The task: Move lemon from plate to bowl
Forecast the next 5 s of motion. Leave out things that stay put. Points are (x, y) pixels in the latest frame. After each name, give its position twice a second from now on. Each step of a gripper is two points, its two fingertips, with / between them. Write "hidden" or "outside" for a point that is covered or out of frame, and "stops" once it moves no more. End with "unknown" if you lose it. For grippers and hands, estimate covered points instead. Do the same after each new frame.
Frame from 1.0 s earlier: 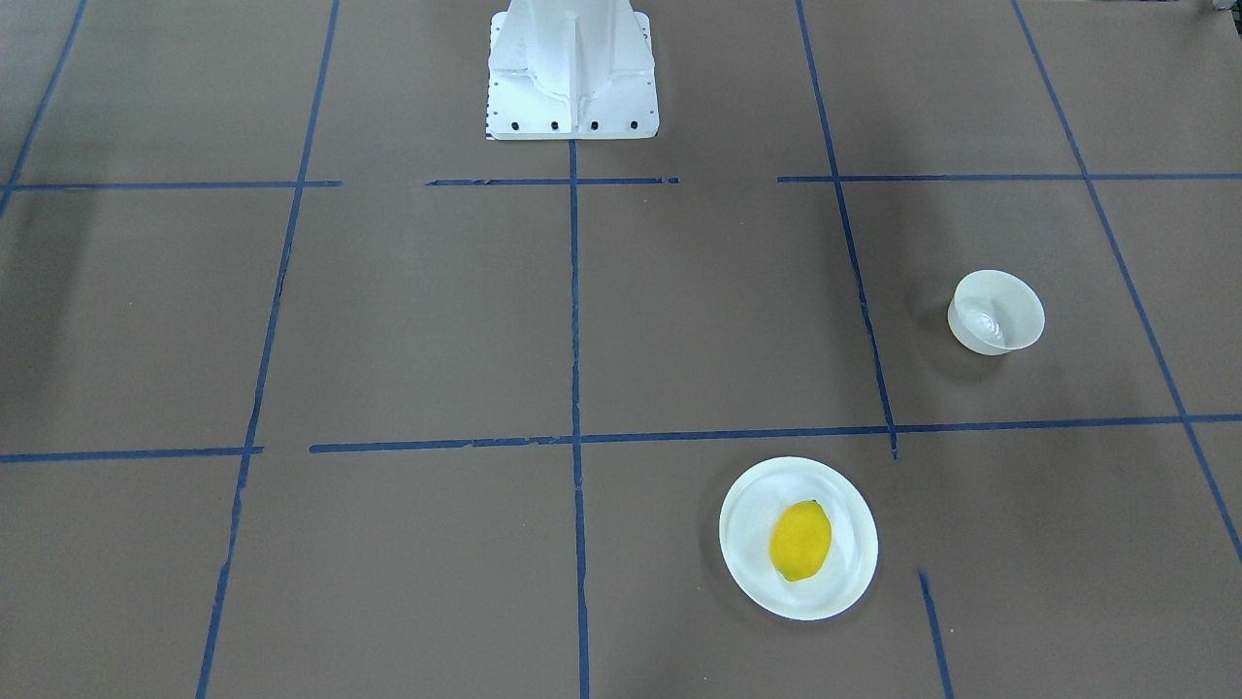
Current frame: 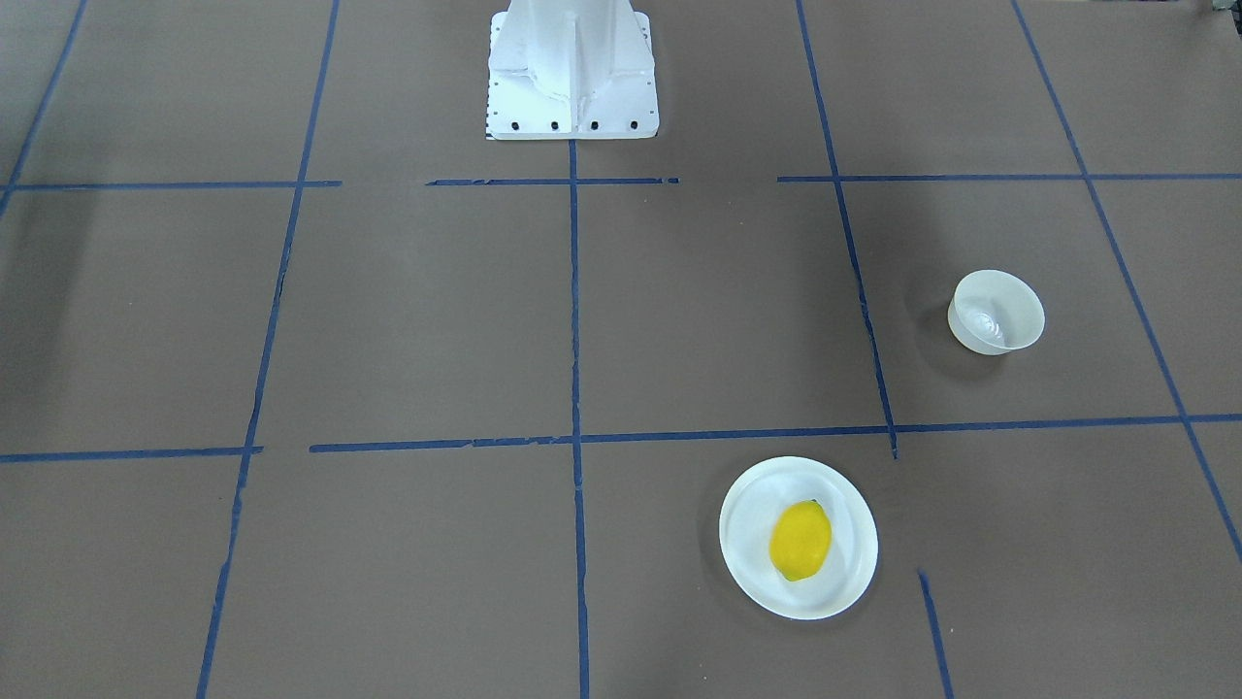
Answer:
yellow lemon: (800, 540) (800, 540) (800, 540) (800, 540) (800, 540) (800, 540) (800, 540) (808, 547) (829, 562) (877, 501) (937, 408)
robot's left gripper: outside (1160, 364)/(1079, 332) (977, 445)/(898, 424) (887, 515)/(808, 502) (841, 533)/(766, 519) (822, 538)/(751, 524) (817, 541)/(748, 527) (817, 543)/(750, 529) (824, 557)/(772, 548) (902, 511)/(849, 503) (987, 392)/(938, 385)

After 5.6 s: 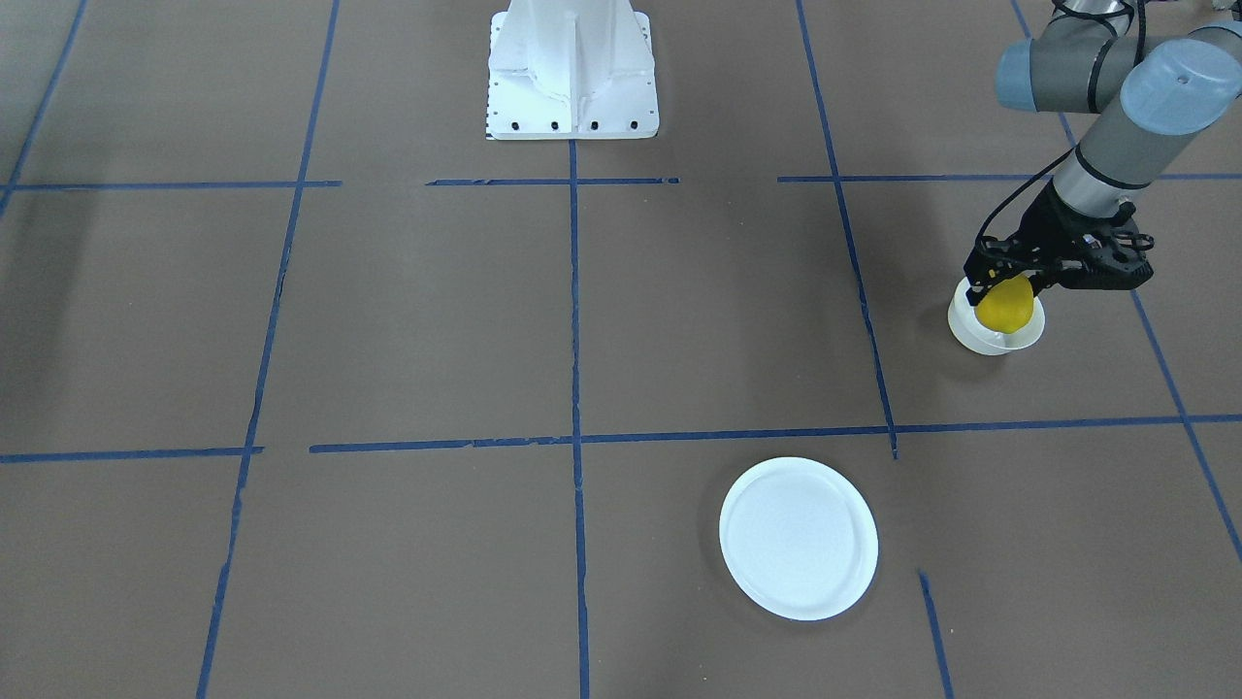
robot's left gripper: (1008, 304)/(963, 303) (1014, 287)/(971, 286) (1020, 283)/(960, 281) (1022, 289)/(958, 278) (1128, 304)/(1048, 282) outside/(1224, 261) outside outside outside stops

